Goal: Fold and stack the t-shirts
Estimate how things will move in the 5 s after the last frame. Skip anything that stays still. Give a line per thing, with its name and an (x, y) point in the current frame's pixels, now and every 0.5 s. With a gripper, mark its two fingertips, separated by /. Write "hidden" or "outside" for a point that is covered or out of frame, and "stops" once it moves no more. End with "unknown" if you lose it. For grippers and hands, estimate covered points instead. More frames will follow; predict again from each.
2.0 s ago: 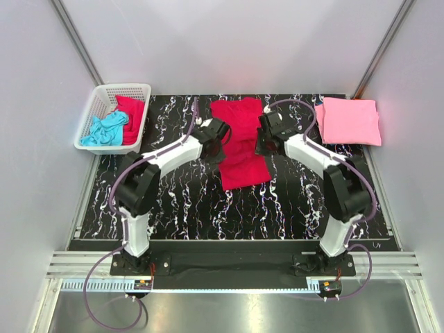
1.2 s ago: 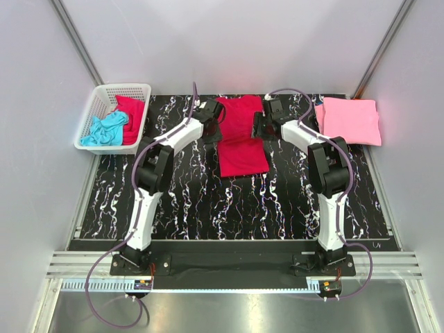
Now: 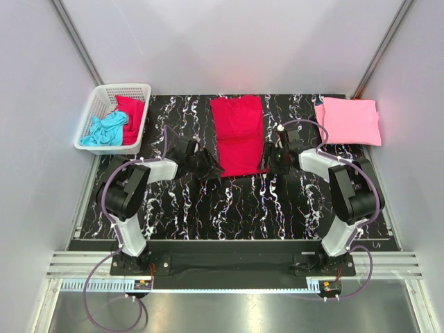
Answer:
red t-shirt: (239, 136) (239, 136) (239, 136) (242, 137) (239, 160) (242, 172) (242, 173) (245, 165) (244, 157) (243, 154) (242, 153)
left gripper: (214, 178)/(224, 171) (216, 177)/(225, 171) (219, 176)/(225, 172) (221, 174)/(223, 173) (210, 197)/(212, 195) (204, 193)/(206, 190) (212, 169)/(215, 167) (220, 153)/(223, 151) (219, 147)/(224, 145) (216, 146)/(224, 142) (219, 152)/(231, 148)
right gripper: (268, 173)/(258, 169) (267, 172)/(258, 168) (265, 171)/(260, 167) (266, 173)/(264, 171) (260, 201)/(258, 198) (266, 194)/(263, 192) (268, 172)/(266, 170) (267, 152)/(264, 151) (268, 144)/(263, 143) (271, 143)/(264, 141) (266, 145)/(255, 142)

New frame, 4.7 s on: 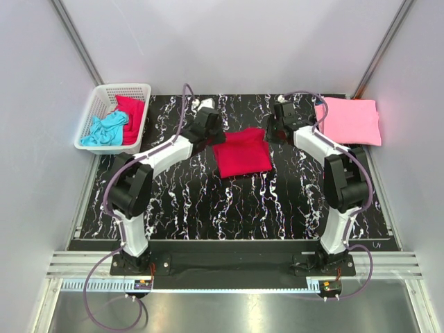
red t-shirt: (242, 153) (242, 155) (239, 167) (233, 182) (234, 182) (234, 182) (234, 179) (232, 176) (229, 175) stops
left gripper: (215, 145)/(224, 142) (220, 159)/(231, 156) (216, 176)/(223, 174) (207, 184)/(215, 182) (212, 172)/(223, 170) (211, 168)/(222, 165) (210, 163)/(219, 161) (205, 161)/(214, 159) (197, 163)/(207, 160) (194, 164)/(204, 159) (188, 167)/(197, 162)
right gripper: (273, 143)/(264, 140) (264, 155)/(254, 152) (259, 181)/(250, 179) (255, 191)/(247, 189) (264, 170)/(255, 168) (261, 165)/(253, 162) (265, 159)/(258, 156) (268, 159)/(261, 155) (269, 166)/(259, 159) (264, 173)/(253, 165) (258, 173)/(247, 166)

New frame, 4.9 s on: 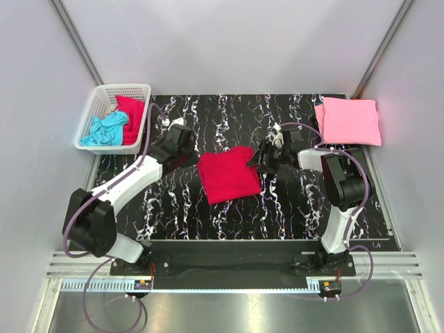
red t-shirt: (229, 175) (226, 176) (225, 177) (229, 175) (255, 153) (292, 119) (315, 116) (337, 114) (352, 116) stops
left gripper: (188, 166)/(198, 162) (185, 169)/(194, 164) (182, 169)/(192, 163) (180, 169)/(190, 163) (180, 169)/(190, 164) (180, 171)/(190, 166) (181, 173)/(191, 168) (181, 174)/(192, 170) (182, 175)/(192, 171) (182, 175)/(192, 171) (188, 174)/(199, 168)
right gripper: (259, 172)/(247, 165) (253, 176)/(244, 171) (250, 178)/(245, 174) (253, 172)/(250, 170) (273, 145)/(270, 143) (301, 109)/(298, 107) (326, 105)/(323, 103) (351, 101)/(348, 99) (356, 108)/(350, 104) (343, 111)/(333, 105) (300, 134)/(289, 126)

